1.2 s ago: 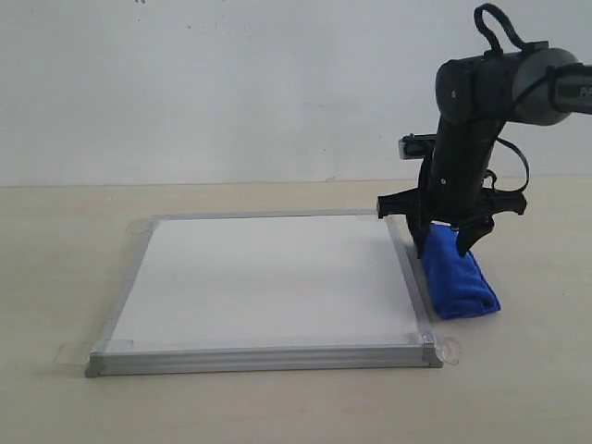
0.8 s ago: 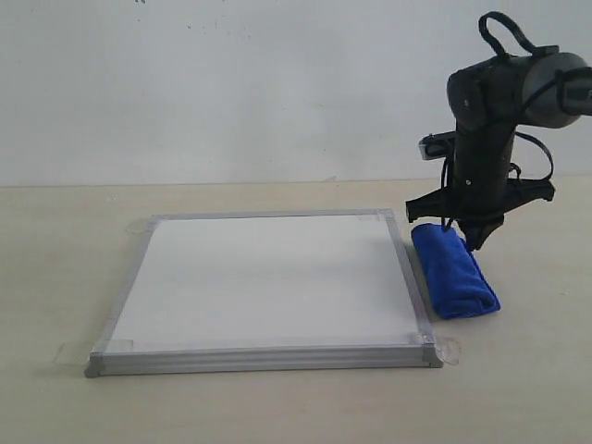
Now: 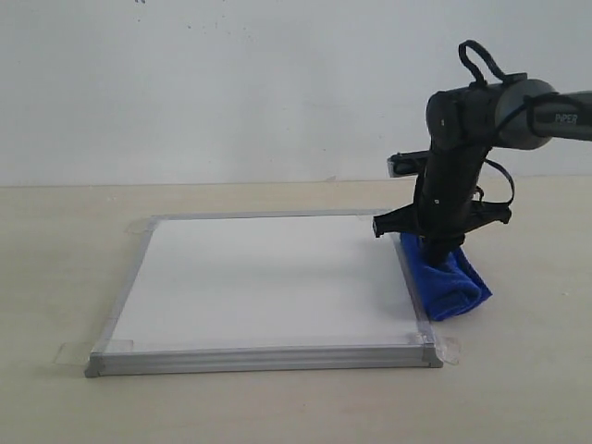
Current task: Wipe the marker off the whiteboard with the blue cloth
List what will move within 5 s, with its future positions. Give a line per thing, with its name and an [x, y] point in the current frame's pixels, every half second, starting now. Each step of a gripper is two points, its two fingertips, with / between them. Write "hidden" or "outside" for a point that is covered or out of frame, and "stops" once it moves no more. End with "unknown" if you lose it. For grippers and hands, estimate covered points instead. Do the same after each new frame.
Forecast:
robot's right gripper: [421, 260]/[421, 260] [429, 247]/[429, 247] [466, 241]/[467, 241] [537, 293]/[537, 293] [545, 274]/[545, 274] outside outside outside outside outside outside

